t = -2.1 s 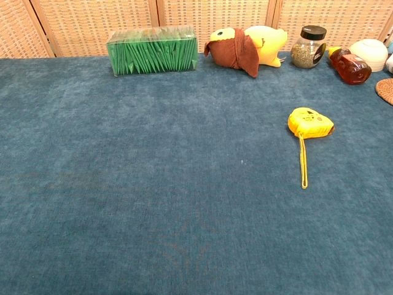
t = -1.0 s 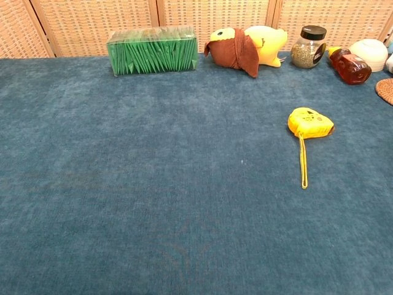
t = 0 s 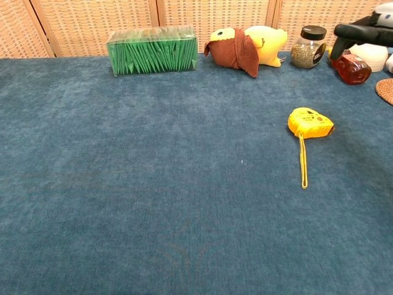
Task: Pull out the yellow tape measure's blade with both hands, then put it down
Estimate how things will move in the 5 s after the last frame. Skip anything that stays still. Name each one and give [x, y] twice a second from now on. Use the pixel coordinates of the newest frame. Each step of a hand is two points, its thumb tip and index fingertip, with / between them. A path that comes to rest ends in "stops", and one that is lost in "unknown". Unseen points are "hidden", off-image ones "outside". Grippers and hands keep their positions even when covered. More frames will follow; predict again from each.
yellow tape measure: [309, 124] [309, 124] [309, 124] [310, 125] [310, 125] [319, 128] stops
right robot hand: [336, 30]/[333, 58] [306, 61]/[313, 77] [289, 84]/[301, 93] [282, 100]/[295, 104] [277, 113]/[291, 113] [289, 123]/[301, 119] [302, 114]/[311, 108] [315, 104]/[320, 96] [333, 128]/[338, 111] [332, 135]/[339, 121] [328, 132]/[341, 121]

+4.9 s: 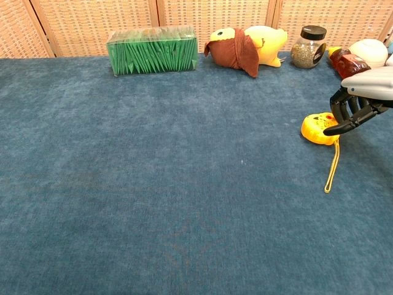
yellow tape measure: [321, 129] [321, 129] [321, 129] [319, 128] [318, 127] [317, 128] [314, 134] [311, 137] stops
right robot hand: [325, 132]/[339, 122] [339, 133]/[347, 119] [330, 132]/[339, 118] [317, 128]/[327, 115] [318, 124]/[329, 113] [312, 121]/[324, 112] [294, 125]/[305, 116] [295, 126]/[301, 113] [303, 129]/[305, 111] [304, 136]/[306, 114] [302, 143]/[303, 118]

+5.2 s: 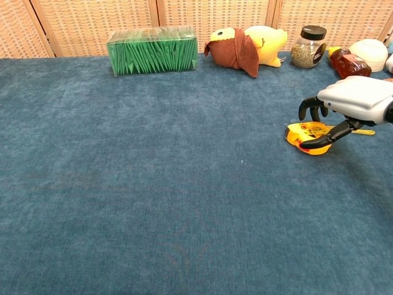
yellow tape measure: [310, 138] [310, 138] [309, 137] [309, 137] [311, 133] [313, 125] [310, 116] [300, 108] [294, 106] [277, 104] [257, 101]
left robot hand: outside outside outside outside outside outside [50, 88]/[61, 66] [104, 85]/[106, 66] [125, 91]/[127, 78] [153, 84]/[151, 75] [173, 80]/[168, 73]
right robot hand: [301, 145]/[302, 119] [320, 154]/[306, 120] [317, 154]/[302, 121] [314, 154]/[302, 121] [314, 151]/[304, 118] [317, 145]/[307, 109] [315, 138]/[303, 98] [306, 131]/[291, 89] [301, 130]/[285, 87] [285, 128]/[268, 83] [266, 127]/[247, 79]

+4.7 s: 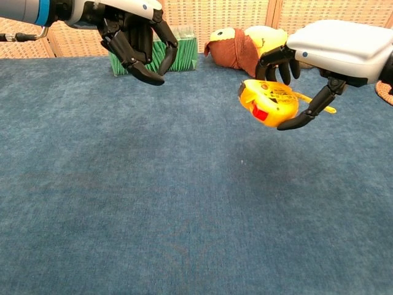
yellow tape measure: [270, 103] [250, 100] [234, 99] [228, 98] [224, 97] [224, 95] [225, 95] [223, 95] [225, 94] [229, 93] [233, 91]
left robot hand: [163, 82]/[160, 74] [177, 79]/[172, 73] [183, 79]/[177, 73] [190, 78]/[183, 72] [196, 78]/[189, 71] [199, 79]/[193, 73] [201, 76]/[194, 70] [206, 69]/[199, 65] [207, 74]/[200, 70] [202, 80]/[196, 74] [198, 82]/[193, 75]
right robot hand: [278, 128]/[260, 82] [259, 126]/[240, 78] [244, 125]/[224, 76] [239, 125]/[218, 75] [234, 124]/[214, 74] [233, 123]/[214, 73] [234, 122]/[215, 73] [233, 122]/[214, 73] [235, 120]/[217, 72] [239, 118]/[221, 71] [242, 115]/[225, 69]

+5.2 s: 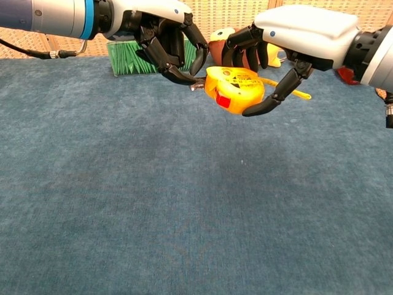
yellow tape measure: [235, 90] [249, 95] [279, 105] [308, 109] [332, 107] [342, 108] [337, 109] [322, 109] [306, 107] [310, 111] [320, 120]
left robot hand: [196, 81]/[192, 74] [176, 82]/[174, 76] [131, 96]/[130, 89] [92, 104]/[91, 98] [74, 106]/[72, 101] [70, 107]/[67, 101] [87, 105]/[85, 99] [125, 104]/[121, 98] [167, 96]/[155, 87] [149, 77]/[131, 86] [84, 68]/[69, 79]
right robot hand: [243, 114]/[227, 68] [259, 118]/[242, 74] [289, 127]/[271, 86] [318, 129]/[300, 90] [340, 128]/[323, 89] [351, 129]/[334, 90] [346, 130]/[328, 91] [330, 130]/[314, 90] [316, 128]/[299, 88] [317, 131]/[303, 93] [325, 138]/[314, 104]

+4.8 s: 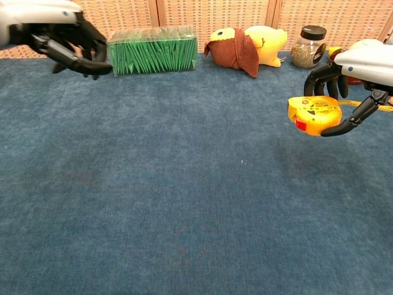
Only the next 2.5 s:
yellow tape measure: [315, 115] [327, 128] [327, 139] stops
left robot hand: [111, 69]/[96, 78] [43, 67]/[29, 81] [15, 71]/[1, 86] outside outside outside
right robot hand: [322, 133]/[308, 98] [331, 144]/[322, 112] [334, 149]/[314, 113] [338, 118]/[325, 84] outside outside

